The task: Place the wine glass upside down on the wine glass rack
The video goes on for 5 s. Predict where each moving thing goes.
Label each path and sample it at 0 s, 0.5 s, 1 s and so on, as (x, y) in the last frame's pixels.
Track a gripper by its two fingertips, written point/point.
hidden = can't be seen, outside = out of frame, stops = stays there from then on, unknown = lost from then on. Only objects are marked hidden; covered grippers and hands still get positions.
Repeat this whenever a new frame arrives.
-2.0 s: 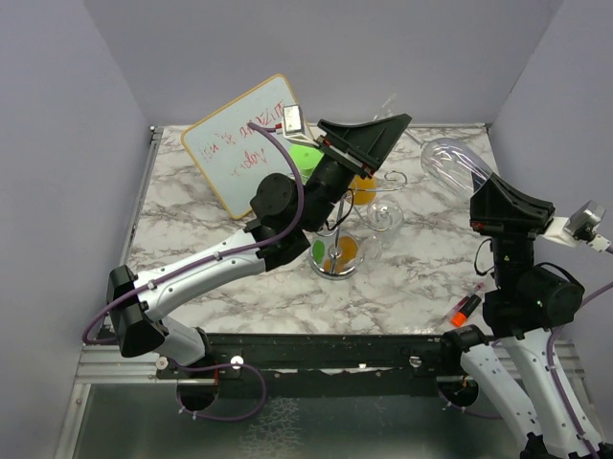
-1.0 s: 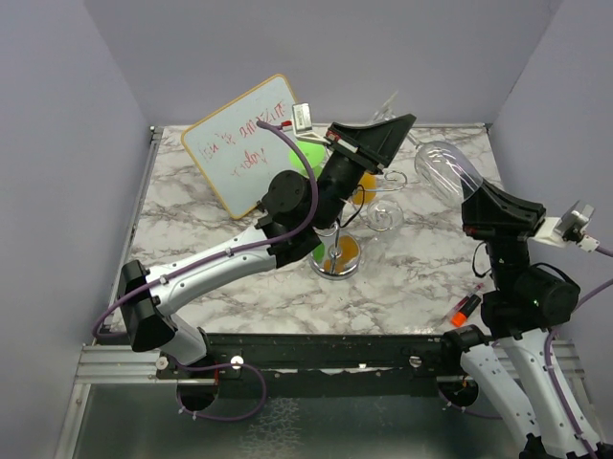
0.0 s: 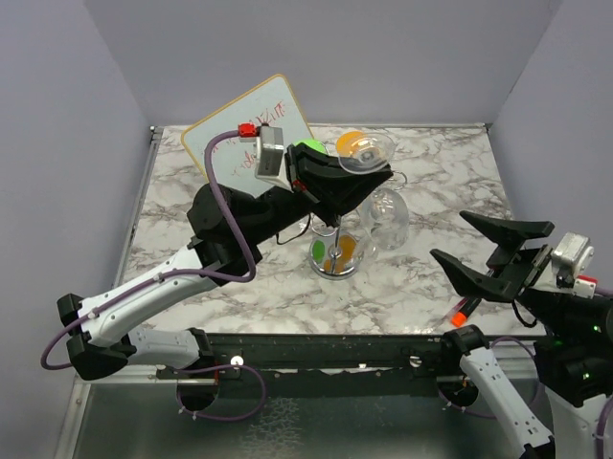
clear wine glass: (379, 199) (388, 239) (400, 243) (405, 241) (406, 243) (407, 244) (406, 238) (423, 220) (445, 206) (421, 195) (404, 186)
robot's left gripper: (391, 166)/(391, 166) (409, 219)/(409, 220) (421, 230)/(421, 230) (427, 231)/(427, 232) (430, 234)/(430, 234) (434, 239)/(433, 240) (438, 224)/(435, 254) (409, 196)/(415, 248) (352, 173)/(378, 214) (305, 170)/(340, 203) (303, 171)/(339, 203)
robot's right gripper: (435, 245)/(461, 209) (404, 230)/(411, 207) (400, 240)/(400, 223) (399, 245)/(398, 227) (400, 244)/(399, 234) (401, 244)/(401, 239) (405, 235)/(405, 230) (421, 213)/(423, 209) (446, 192)/(449, 190) (420, 184)/(423, 183) (403, 180)/(406, 179)

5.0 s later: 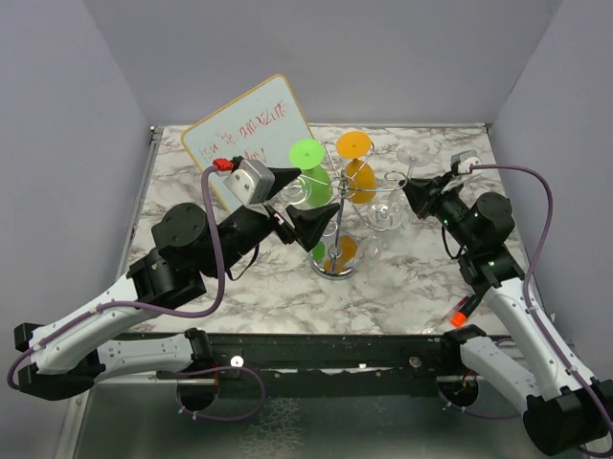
clear wine glass: (404, 186) (393, 188) (385, 192) (386, 196) (392, 196) (392, 193) stops
robot's right gripper: (403, 180)/(406, 179) (388, 184)/(391, 182) (378, 192)/(380, 190) (379, 201)/(381, 199) (391, 198)/(393, 196) (391, 195)/(393, 193) (381, 199)/(389, 193) (389, 205)/(406, 192) (426, 208)/(448, 206) (428, 210)/(447, 223) (401, 217)/(417, 226)

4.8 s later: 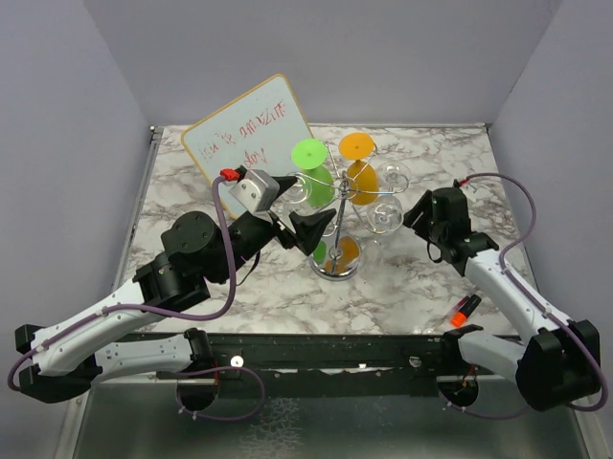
ribbed glass goblet: hidden hidden hidden hidden (443, 170) (437, 156) (437, 167) (435, 156) (431, 149) (426, 149) (421, 150)
robot's left gripper: (299, 179)/(335, 210) (300, 180)/(335, 210) (300, 183)/(336, 212) (306, 182)/(341, 208) (334, 174)/(365, 194) (383, 161)/(405, 169) (406, 158)/(420, 152) (421, 167)/(439, 157) (426, 161)/(442, 146) (433, 155)/(449, 139) (433, 157)/(445, 143)
robot's right gripper: (407, 216)/(425, 227) (402, 219)/(409, 222) (412, 223)/(413, 224) (448, 199)/(450, 200) (470, 172)/(472, 173) (459, 152)/(460, 152) (464, 164)/(465, 162) (465, 154)/(466, 153) (459, 148)/(461, 147) (456, 146)/(458, 145) (449, 153)/(451, 152)

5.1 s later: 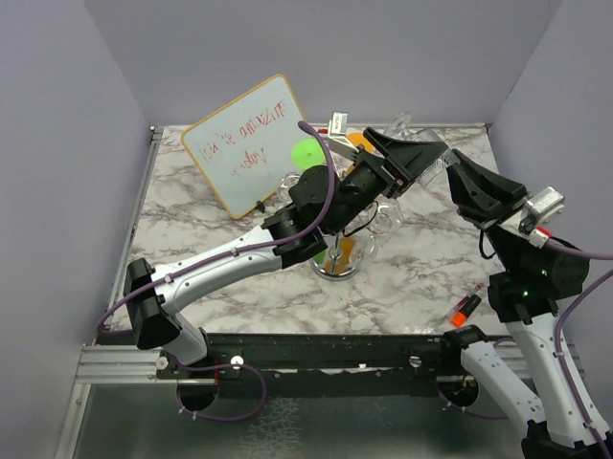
ribbed glass goblet: (420, 150) (396, 146) (358, 163) (329, 186) (317, 220) (317, 245) (319, 247) (321, 249) (322, 253) stops
robot's left gripper: (432, 157)/(443, 143) (402, 151)/(418, 149) (354, 147)/(379, 169) (319, 184)/(340, 215) (303, 216)/(319, 248) (315, 253)/(322, 286) (323, 251)/(331, 283) (319, 249)/(329, 280) (321, 250)/(328, 283) stops
robot's right gripper: (444, 155)/(451, 149) (449, 184)/(480, 161) (451, 149)/(475, 132) (398, 180)/(404, 162) (393, 177)/(399, 166) (393, 176)/(399, 164) (355, 205)/(362, 183) (337, 228)/(341, 192) (325, 272)/(315, 232) (323, 272)/(314, 240) (320, 271)/(313, 244)

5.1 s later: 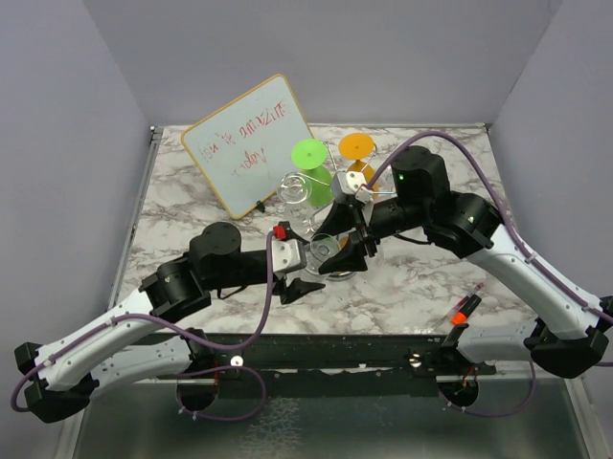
ribbed glass goblet: (320, 256) (319, 259) (319, 260) (319, 260) (322, 258) (328, 250) (332, 244) (332, 238) (327, 223) (318, 230) (314, 236)
robot's left gripper: (319, 251)/(326, 285) (321, 253)/(329, 286) (319, 251)/(330, 287) (321, 256)/(329, 286) (323, 262)/(331, 290) (328, 253)/(339, 279) (332, 242)/(346, 266) (331, 236)/(347, 258) (323, 228)/(342, 245) (310, 229)/(330, 246) (312, 234)/(330, 254)
robot's right gripper: (319, 270)/(312, 244) (319, 272)/(313, 245) (323, 271)/(316, 244) (323, 271)/(316, 243) (329, 261)/(328, 217) (345, 227)/(358, 183) stops

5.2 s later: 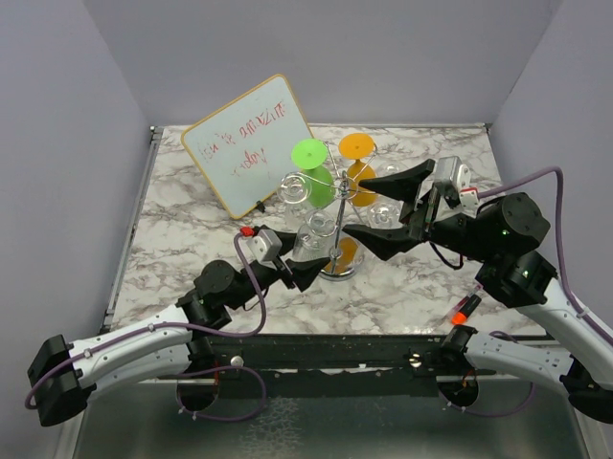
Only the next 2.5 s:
robot's left gripper: (313, 236)/(330, 257) (320, 242)/(335, 265) (318, 237)/(337, 264) (292, 241)/(319, 263) (209, 217)/(245, 230) (161, 213)/(205, 214)
robot's right gripper: (345, 225)/(359, 183) (344, 225)/(359, 183) (347, 227)/(361, 185) (355, 228)/(372, 185) (396, 199)/(430, 184) (436, 204)/(479, 209)

